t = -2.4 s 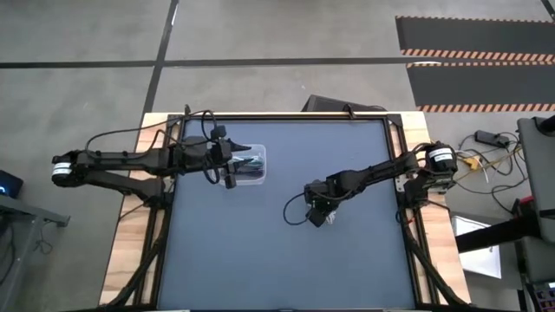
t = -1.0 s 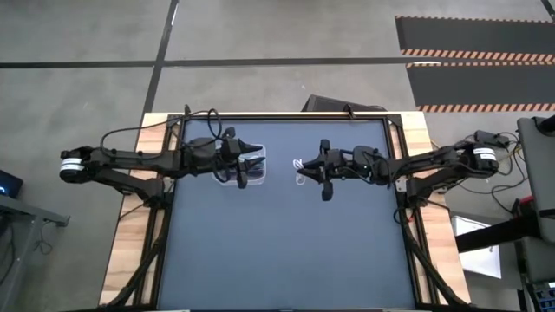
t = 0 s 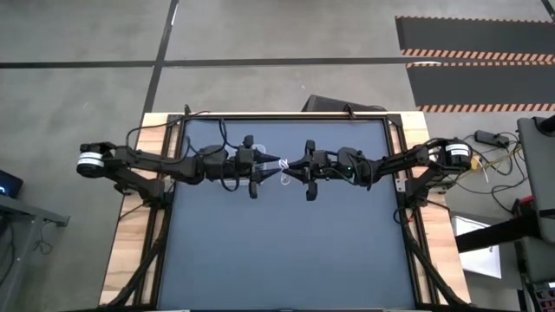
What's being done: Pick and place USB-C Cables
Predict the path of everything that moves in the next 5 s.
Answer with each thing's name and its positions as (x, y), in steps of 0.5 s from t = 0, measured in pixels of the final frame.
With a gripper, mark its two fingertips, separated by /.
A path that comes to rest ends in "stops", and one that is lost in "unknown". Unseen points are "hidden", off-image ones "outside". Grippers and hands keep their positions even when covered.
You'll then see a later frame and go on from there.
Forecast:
white coiled USB-C cable: (284, 171) (284, 171) (284, 171) (284, 170) (280, 169) (272, 167) (262, 166) (254, 166) (247, 167) (241, 168) (237, 169)
robot's left gripper: (280, 159)/(281, 168) (284, 158)/(286, 169) (288, 162)/(289, 168) (288, 164)/(288, 165) (285, 165)/(285, 165) (276, 162)/(276, 162) (267, 159)/(267, 159) (252, 165)/(252, 165) (235, 169)/(235, 170) (241, 168)/(241, 168) (243, 167)/(243, 167)
robot's right gripper: (283, 168)/(283, 167) (282, 168)/(282, 167) (282, 168)/(282, 167) (282, 168)/(282, 163) (288, 168)/(287, 158) (299, 168)/(299, 158) (314, 172)/(313, 161) (320, 172)/(319, 161) stops

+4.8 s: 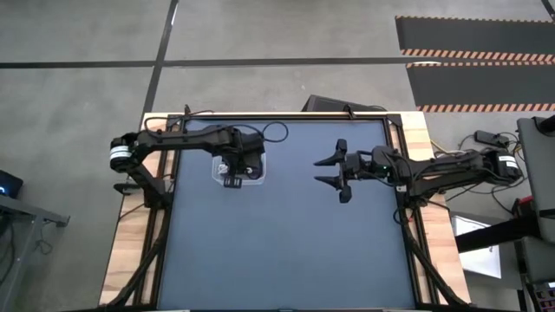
robot's left gripper: (242, 167)/(242, 167) (243, 167)/(243, 167) (243, 167)/(243, 167) (244, 166)/(244, 167) (250, 168)/(250, 168) (251, 166)/(250, 169) (249, 161)/(248, 164) (249, 156)/(248, 165) (257, 159)/(257, 169) (244, 178)/(244, 183) (232, 185)/(232, 185)
robot's right gripper: (317, 175)/(316, 164) (329, 178)/(327, 167) (343, 179)/(341, 168) stops

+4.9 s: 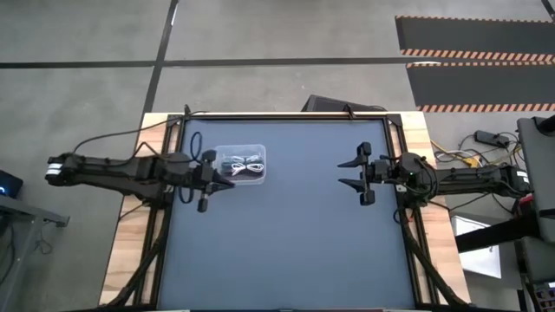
robot's left gripper: (234, 185)/(234, 185) (225, 185)/(225, 186) (218, 185)/(218, 186) (214, 186)/(214, 186) (218, 187)/(218, 187) stops
robot's right gripper: (343, 177)/(342, 166) (341, 177)/(341, 167) (340, 175)/(340, 171) (343, 174)/(343, 170) (348, 170)/(348, 167) (348, 169)/(348, 166) (353, 168)/(353, 165) (363, 178)/(363, 174) stops

